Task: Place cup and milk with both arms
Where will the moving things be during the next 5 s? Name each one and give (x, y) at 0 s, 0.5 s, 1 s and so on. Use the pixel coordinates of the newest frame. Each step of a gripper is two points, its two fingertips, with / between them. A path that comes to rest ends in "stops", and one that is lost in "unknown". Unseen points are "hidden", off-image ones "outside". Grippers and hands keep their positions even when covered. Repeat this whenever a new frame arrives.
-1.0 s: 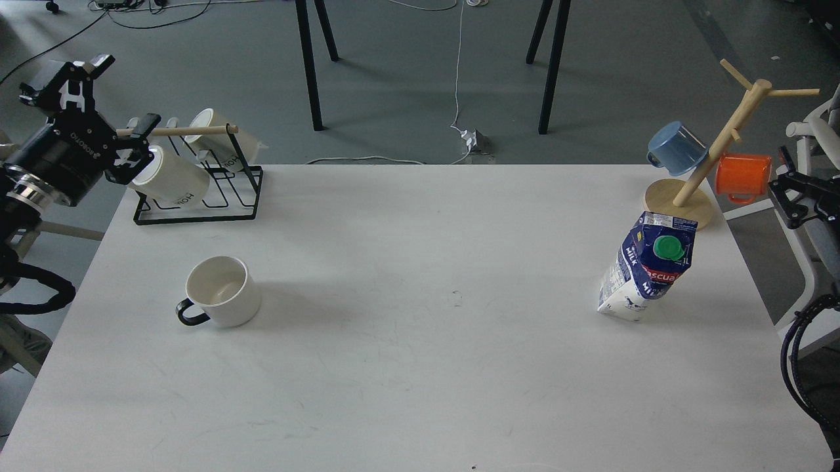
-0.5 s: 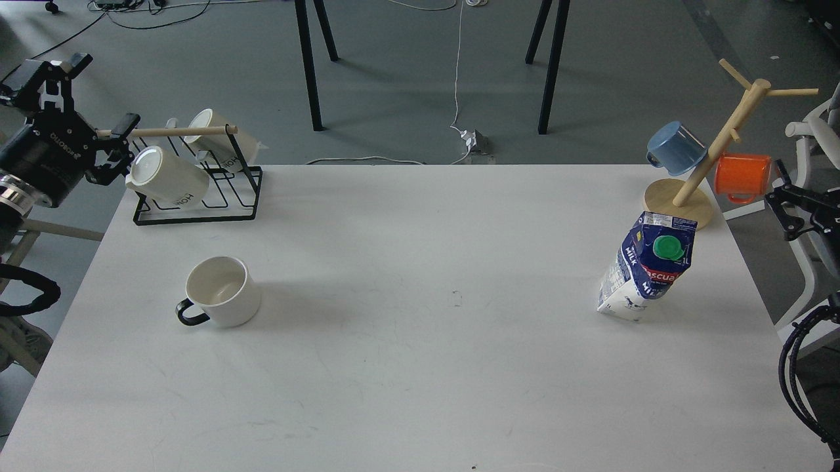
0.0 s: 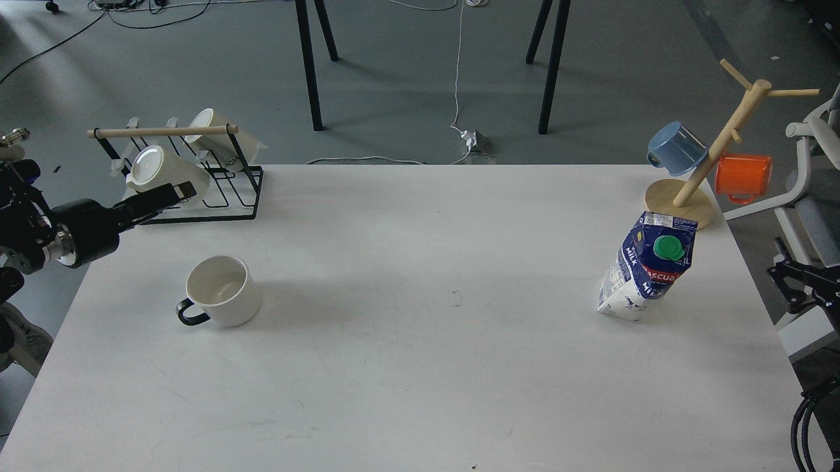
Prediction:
white mug with black handle: (220, 291) (220, 291) (220, 291) (220, 291) (252, 291) (330, 288) (405, 286) (412, 298) stops
robot's left gripper: (191, 234)/(148, 232) (200, 279)/(160, 256) (219, 301)/(184, 276) (218, 314)/(196, 299) (211, 301)/(211, 301) (308, 262)/(308, 262) (378, 296)/(375, 294) (388, 309)/(374, 293) (370, 249)/(341, 243) (126, 83)/(154, 131) (129, 144)/(158, 189)
robot's right gripper: outside/(783, 241) outside/(784, 251) outside/(780, 258) outside/(780, 258) outside/(780, 264) outside/(781, 266) outside/(789, 273) outside/(788, 274) outside/(777, 284) (711, 316)/(652, 337) (655, 296)/(599, 314)

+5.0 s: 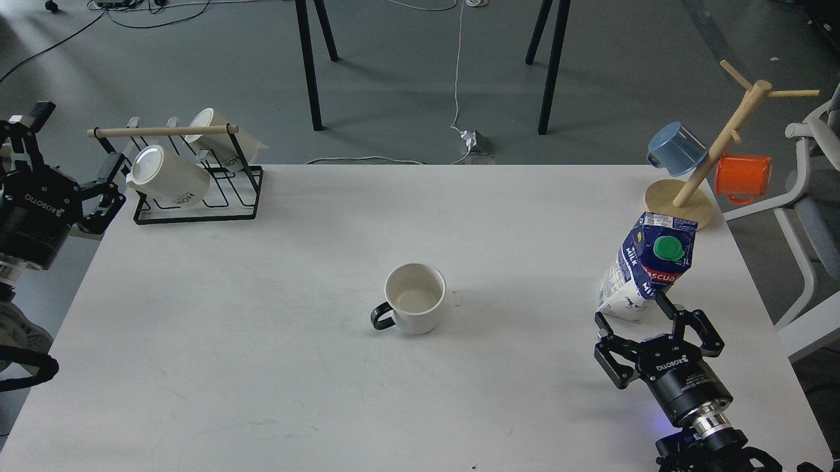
blue and white milk carton: (648, 266) (649, 261) (648, 264) (648, 264) (648, 264) (648, 263) (627, 263) (522, 270) (503, 276) (507, 283) (505, 290)
robot's left gripper: (129, 145)/(158, 190) (129, 154)/(157, 199) (131, 157)/(158, 201) (132, 164)/(157, 208) (129, 167)/(154, 211) (129, 176)/(152, 220) (134, 181)/(157, 224) (133, 187)/(155, 230) stops
robot's right gripper: (655, 295)/(599, 313) (667, 288)/(610, 304) (668, 297)/(610, 314) (696, 287)/(636, 300) (695, 268)/(635, 282) (672, 259)/(640, 266) (657, 252)/(640, 256) (541, 265)/(525, 272) (521, 272)/(500, 282) (522, 279)/(501, 289) (528, 280)/(496, 295)

